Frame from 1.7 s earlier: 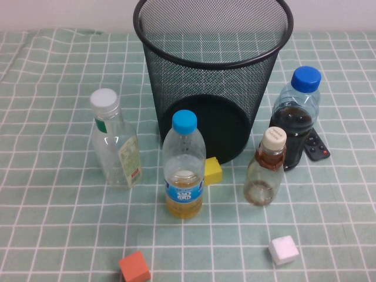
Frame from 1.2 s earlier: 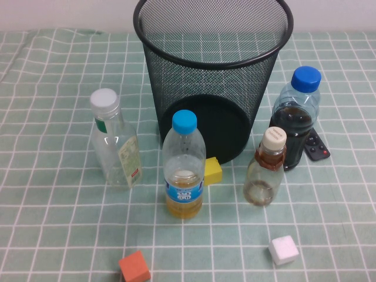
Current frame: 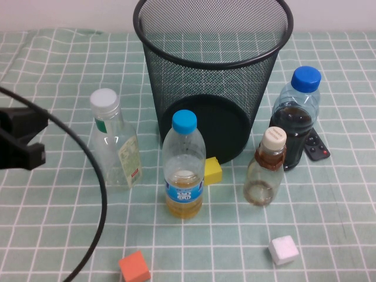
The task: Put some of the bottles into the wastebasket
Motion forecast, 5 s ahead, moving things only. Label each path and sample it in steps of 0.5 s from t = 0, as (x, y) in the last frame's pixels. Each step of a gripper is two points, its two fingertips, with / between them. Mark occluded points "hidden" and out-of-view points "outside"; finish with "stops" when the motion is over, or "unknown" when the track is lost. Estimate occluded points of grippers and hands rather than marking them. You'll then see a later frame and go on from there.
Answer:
clear bottle with white cap and green label: (116, 140) (116, 140) (116, 140) (116, 140) (116, 140) (113, 127) (96, 59) (105, 30) (152, 60) (199, 91) (206, 103)
left gripper: (45, 111)/(48, 119) (53, 101)/(56, 109) (53, 100)/(56, 108) (69, 109)/(76, 116) (84, 74)/(119, 97) (98, 69)/(132, 93) outside outside outside (230, 13)/(245, 22) outside

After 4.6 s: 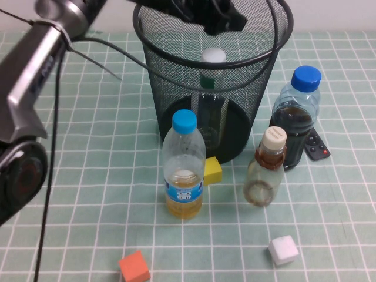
clear bottle with white cap and green label: (211, 99) (207, 102) (211, 99) (204, 96) (206, 96) (206, 98) (206, 98) (197, 98) (188, 97) (185, 96) (184, 95)
clear bottle with cream cap and brown neck label: (265, 167) (265, 167) (265, 167) (265, 167) (265, 167) (268, 151) (371, 47) (308, 48) (245, 49) (224, 48) (224, 47)
left gripper: (230, 13)/(245, 22) outside outside (8, 114)/(15, 123) (23, 113)/(33, 122) (27, 125)/(37, 135) (31, 137)/(39, 146) (32, 164)/(40, 173) (33, 192)/(41, 200) (28, 212)/(37, 220) (20, 228)/(31, 236)
right gripper: outside outside (325, 126)/(305, 147) (302, 132)/(274, 159) (277, 129)/(253, 148) (271, 115)/(251, 127) outside outside outside outside outside

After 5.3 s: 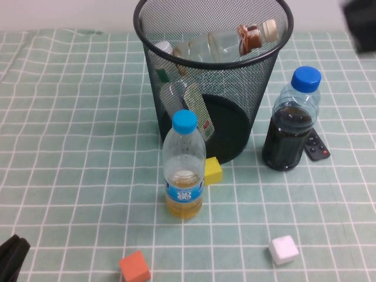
left gripper: (16, 237)/(28, 244) (21, 241)/(33, 249) (21, 241)/(33, 249) (21, 241)/(33, 249) (22, 242)/(34, 250) (23, 243)/(35, 251) (24, 244)/(36, 251) (25, 245)/(36, 252) (25, 245)/(36, 252) outside outside

